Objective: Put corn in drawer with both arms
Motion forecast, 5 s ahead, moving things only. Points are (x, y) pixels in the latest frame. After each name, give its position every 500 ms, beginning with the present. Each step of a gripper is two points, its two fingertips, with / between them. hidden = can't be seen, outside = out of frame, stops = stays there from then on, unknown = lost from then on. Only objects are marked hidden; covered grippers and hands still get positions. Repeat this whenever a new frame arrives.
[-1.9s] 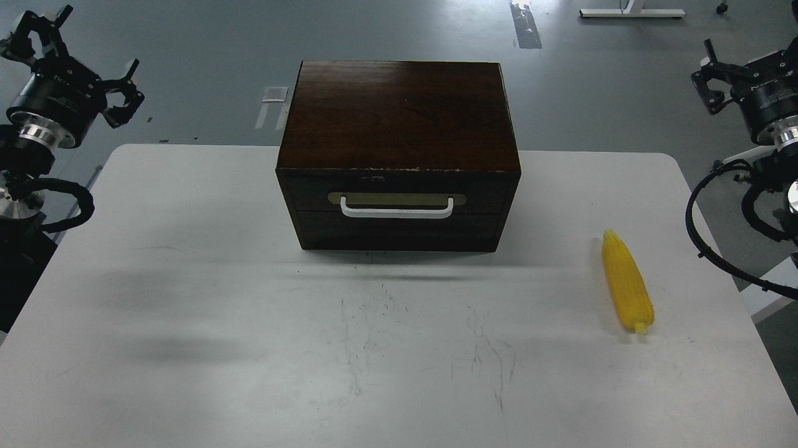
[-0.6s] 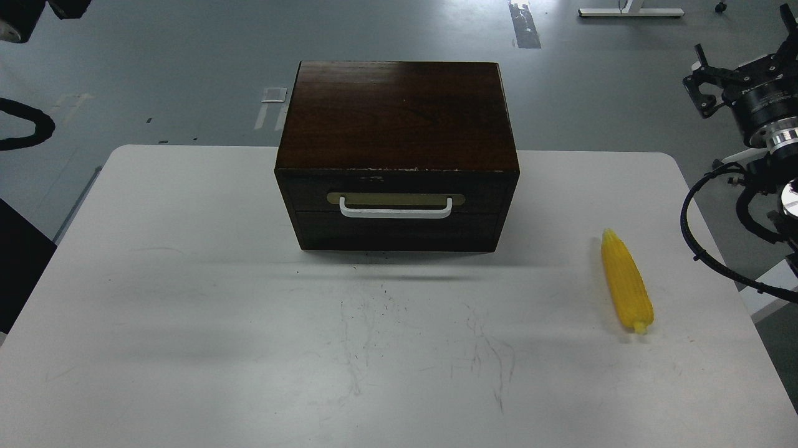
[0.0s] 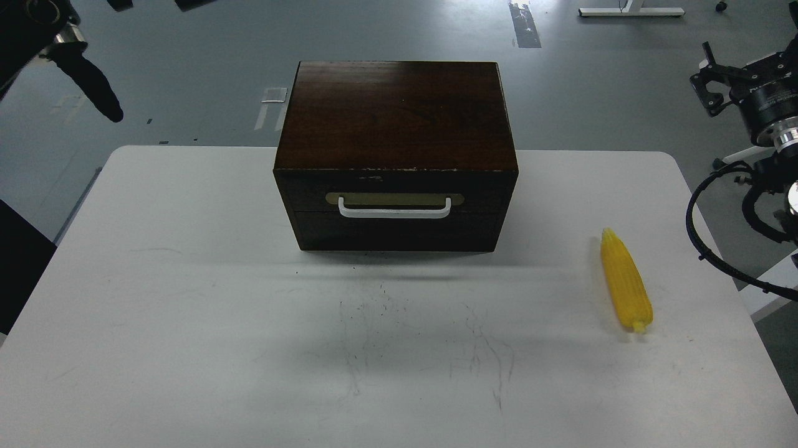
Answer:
dark wooden drawer with white handle: (397, 194) (397, 194) (397, 194) (397, 194) (397, 195) (398, 199) (398, 208) (398, 214) (398, 219) stops
robot's left gripper: outside (438, 201)/(421, 151) (410, 253)/(410, 202) (386, 248)/(386, 203) (380, 248)/(380, 212) (377, 252)/(377, 224) (386, 267)/(389, 238) (388, 280)/(392, 250) (388, 290)/(393, 259) (391, 299)/(398, 261) (467, 229)/(443, 179)
robot's right gripper: (794, 7)/(714, 42) outside/(718, 41) outside/(720, 44) outside/(720, 43) outside/(722, 41) outside/(723, 39) outside/(730, 40) outside/(754, 39) outside/(759, 39) outside/(761, 40) outside/(788, 23)

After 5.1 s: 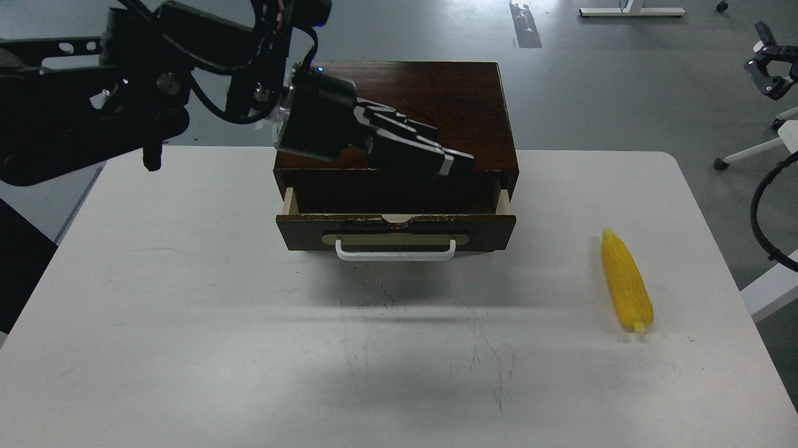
yellow corn cob: (627, 281) (627, 281) (627, 281) (627, 281) (627, 275) (612, 218) (524, 86) (403, 134) (395, 173) (388, 187) hidden
robot's left gripper: (472, 155)/(437, 132) outside outside outside/(132, 8) outside/(127, 9) outside/(128, 8) outside/(119, 6) outside/(97, 0) outside outside outside
robot's right gripper: outside/(763, 21) outside/(706, 39) (611, 134)/(651, 148) (605, 246)/(647, 254) (612, 267)/(633, 270) (616, 207)/(625, 209) (489, 57)/(496, 53) (378, 130)/(382, 121) (387, 186)/(396, 149) (384, 200)/(397, 151) (393, 71)/(437, 39)

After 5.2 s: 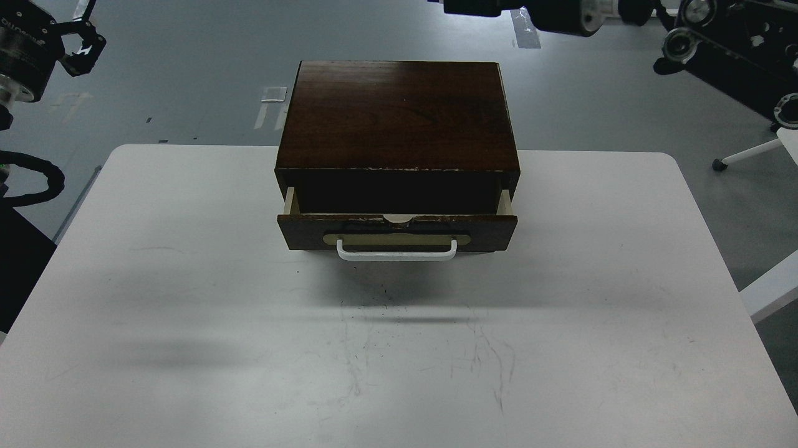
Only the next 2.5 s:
robot's left gripper: outside outside outside outside outside/(91, 14) (44, 5)/(111, 50)
robot's right gripper: outside outside outside outside outside (744, 11)/(673, 50)

